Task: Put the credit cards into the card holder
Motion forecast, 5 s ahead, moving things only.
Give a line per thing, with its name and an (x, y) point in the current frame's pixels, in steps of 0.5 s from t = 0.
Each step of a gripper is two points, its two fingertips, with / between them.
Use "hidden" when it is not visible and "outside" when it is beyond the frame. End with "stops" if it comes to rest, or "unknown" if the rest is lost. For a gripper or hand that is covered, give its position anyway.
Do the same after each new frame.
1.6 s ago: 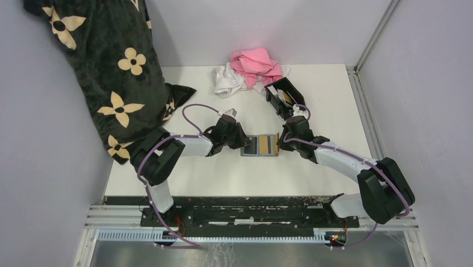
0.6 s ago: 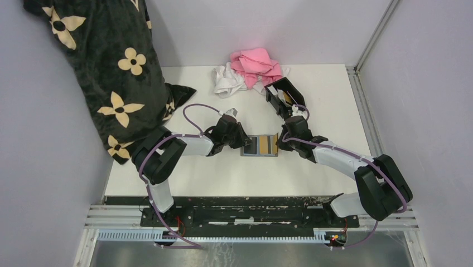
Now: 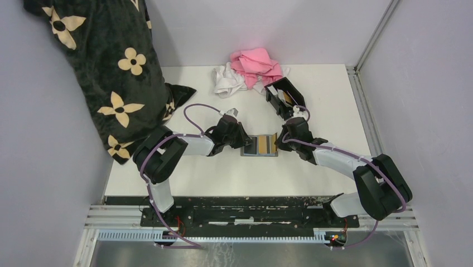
grey card holder: (259, 145) (259, 145) (259, 145) (259, 145) (258, 146) (254, 147) (249, 146) (248, 145) (249, 145) (251, 145) (253, 145)
gold credit card with black stripe: (275, 142) (272, 142) (270, 140) (265, 140) (261, 140) (258, 143) stops
robot's left gripper: (251, 142)/(252, 142) (251, 142)/(252, 142) (251, 142)/(252, 142) (251, 142)/(252, 142) (251, 142)/(252, 142) (246, 144)/(247, 144) (236, 145)/(239, 144) (223, 150)/(226, 149) (225, 149)/(229, 148) (229, 146)/(232, 145) (230, 146)/(233, 145)
robot's right gripper: (276, 142)/(276, 142) (274, 140)/(274, 140) (272, 139)/(272, 139) (268, 141)/(268, 141) (262, 141)/(262, 141) (261, 143)/(261, 143) (257, 143)/(257, 143) stops

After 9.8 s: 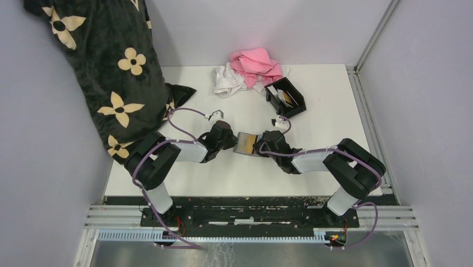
grey card holder: (252, 145) (252, 147) (253, 149) (253, 149) (253, 149) (254, 151) (256, 153) (259, 156) (262, 158) stops
gold credit card with black stripe: (252, 145) (253, 147) (253, 149) (252, 149) (251, 148) (251, 149) (251, 151) (253, 154) (256, 156) stops
robot's left gripper: (236, 140)/(237, 140) (238, 140)/(238, 140) (238, 140)/(239, 140) (239, 141)/(239, 141) (239, 141)/(239, 141) (239, 142)/(240, 142) (241, 145)/(241, 145) (242, 147)/(242, 147) (244, 149)/(244, 149) (245, 151)/(245, 151) (246, 152)/(246, 152)
robot's right gripper: (254, 146)/(254, 146) (257, 149)/(257, 149) (258, 151)/(258, 151) (255, 150)/(255, 150) (254, 149)/(254, 149) (252, 150)/(255, 151) (252, 152)/(258, 154) (255, 154)/(262, 156) (260, 157)/(267, 159) stops

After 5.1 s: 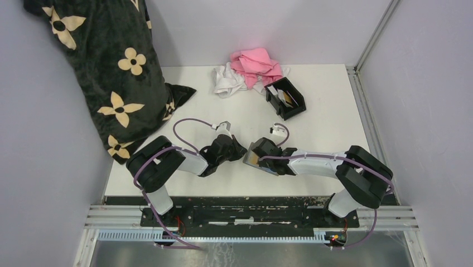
robot's left gripper: (246, 152)/(246, 152) (247, 152)/(247, 152) (246, 155)/(246, 155) (246, 154)/(246, 154) (245, 153)/(245, 153) (242, 156)/(242, 156) (238, 159)/(238, 159) (238, 149)/(241, 149) (245, 124)/(250, 122) (255, 116)/(259, 114) (260, 112)/(265, 110)
robot's right gripper: (260, 158)/(265, 159) (260, 159)/(265, 160) (259, 160)/(263, 160) (257, 157)/(260, 157) (257, 155)/(263, 155) (257, 151)/(265, 151) (262, 152)/(269, 152) (277, 119)/(286, 121) (284, 102)/(295, 103) (283, 93)/(293, 95) (283, 94)/(292, 96)

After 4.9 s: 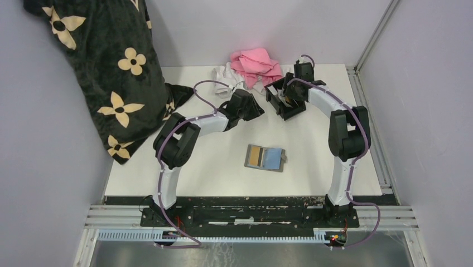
robot's left gripper: (259, 113)/(263, 111) (264, 109)/(269, 108) (268, 108)/(272, 107) (270, 109)/(274, 107) stops
robot's right gripper: (283, 94)/(292, 96) (283, 93)/(291, 96) (284, 93)/(288, 95) (286, 91)/(286, 92) (284, 89)/(288, 91) (288, 93)/(291, 95) (290, 98)/(293, 99) (290, 101)/(293, 102) stops

